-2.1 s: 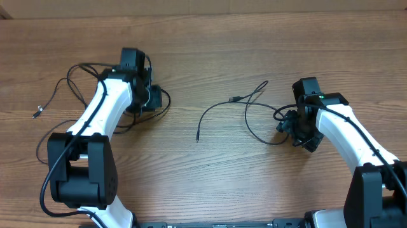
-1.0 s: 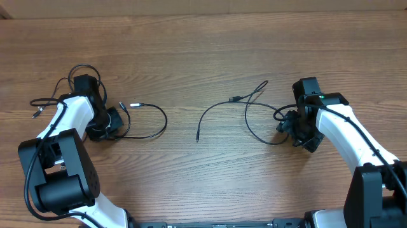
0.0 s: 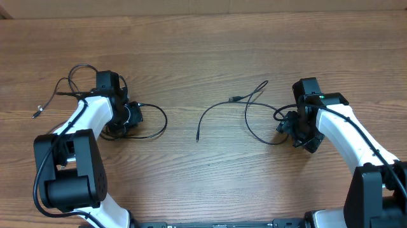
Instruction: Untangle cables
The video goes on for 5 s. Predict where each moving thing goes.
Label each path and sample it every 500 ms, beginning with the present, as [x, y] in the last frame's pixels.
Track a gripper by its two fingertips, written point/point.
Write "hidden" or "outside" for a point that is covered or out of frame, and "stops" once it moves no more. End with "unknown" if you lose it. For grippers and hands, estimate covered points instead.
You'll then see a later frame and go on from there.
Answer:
black cable with silver plugs: [118, 112] [107, 120] [100, 124] [100, 124] [100, 124] [100, 124] [100, 124] [97, 125] [90, 111] [73, 107] [62, 107]
robot's left gripper: [134, 124]/[135, 124] [95, 147]/[96, 147] [83, 128]/[83, 128] [132, 132]/[144, 126] [129, 131]/[144, 124] [118, 138]/[131, 132] [119, 134]/[130, 128] [124, 133]/[126, 132] [111, 108]/[111, 108] [21, 40]/[21, 39] outside

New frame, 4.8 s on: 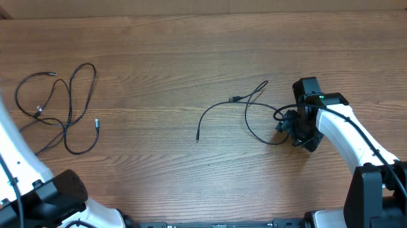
thin black USB cable: [247, 112] [247, 112] [247, 112] [242, 111] [236, 110] [190, 92] [99, 81] [68, 94] [73, 104] stops
robot's left gripper: outside [4, 61]/[15, 47] [148, 44]/[175, 39] [241, 93]/[262, 90] [255, 103]/[255, 103] [168, 58]/[168, 58] outside outside outside [54, 48]/[74, 38] [102, 103]/[119, 97]

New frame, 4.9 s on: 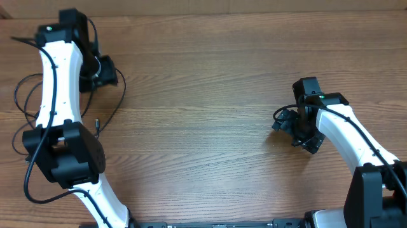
robot's left gripper: [99, 93]/[116, 88] [107, 110]/[124, 106] [118, 121]/[121, 121] [113, 112]/[113, 112] [59, 82]/[59, 81] [70, 103]/[91, 94] [100, 107]/[121, 101] [104, 114]/[125, 110] [107, 122]/[127, 118] [118, 120]/[118, 120] [82, 82]/[82, 82]

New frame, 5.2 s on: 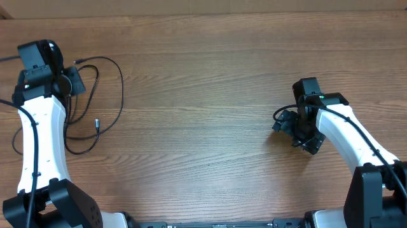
thin black USB cable: [76, 101] [76, 101] [76, 101] [76, 101] [76, 101] [64, 92] [52, 84] [51, 112] [51, 117] stops
robot's left gripper: [67, 85]/[67, 85] [75, 127]/[94, 110] [76, 138]/[85, 120] [80, 143]/[85, 128] [84, 145]/[88, 135] [86, 126]/[86, 126] [6, 78]/[6, 78] outside [33, 87]/[53, 59] [148, 96]/[153, 95] [159, 112]/[160, 112]
robot's right gripper: [279, 132]/[304, 147] [279, 131]/[304, 147] [279, 131]/[304, 147] [279, 132]/[304, 147] [280, 134]/[304, 149] [280, 134]/[304, 149] [280, 134]/[304, 149] [279, 133]/[304, 148] [271, 126]/[296, 142] [267, 115]/[274, 118] [264, 87]/[275, 88]

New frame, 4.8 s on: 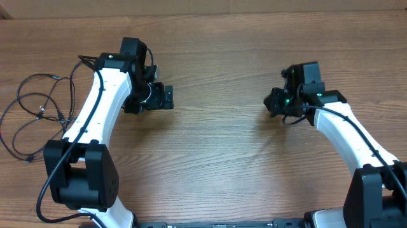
robot's left gripper: [144, 110]/[172, 106] [155, 115]/[166, 113] [158, 124]/[158, 124] [153, 146]/[154, 146] [156, 138]/[158, 138] [129, 127]/[165, 130] [136, 128]/[170, 131] [142, 135]/[173, 137] [144, 141]/[174, 143] stops
robot's right gripper: [265, 100]/[273, 102] [273, 90]/[273, 90] [277, 116]/[277, 116] [283, 129]/[283, 129] [293, 129]/[302, 129] [288, 127]/[322, 129] [286, 127]/[320, 129] [306, 126]/[345, 125] [301, 122]/[338, 118] [305, 121]/[341, 118] [298, 122]/[332, 121]

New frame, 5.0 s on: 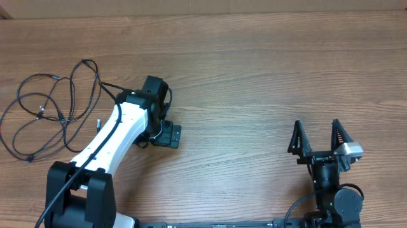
robot's left gripper: [144, 141]/[174, 144] [144, 141]/[174, 144] [144, 141]/[174, 144] [144, 141]/[174, 144] [137, 129]/[170, 131] [111, 135]/[149, 137] [102, 120]/[140, 121] [101, 123]/[139, 126] [101, 123]/[139, 126] [116, 128]/[151, 133] [124, 131]/[157, 138]
robot's right gripper: [298, 122]/[332, 121] [289, 128]/[322, 126] stops

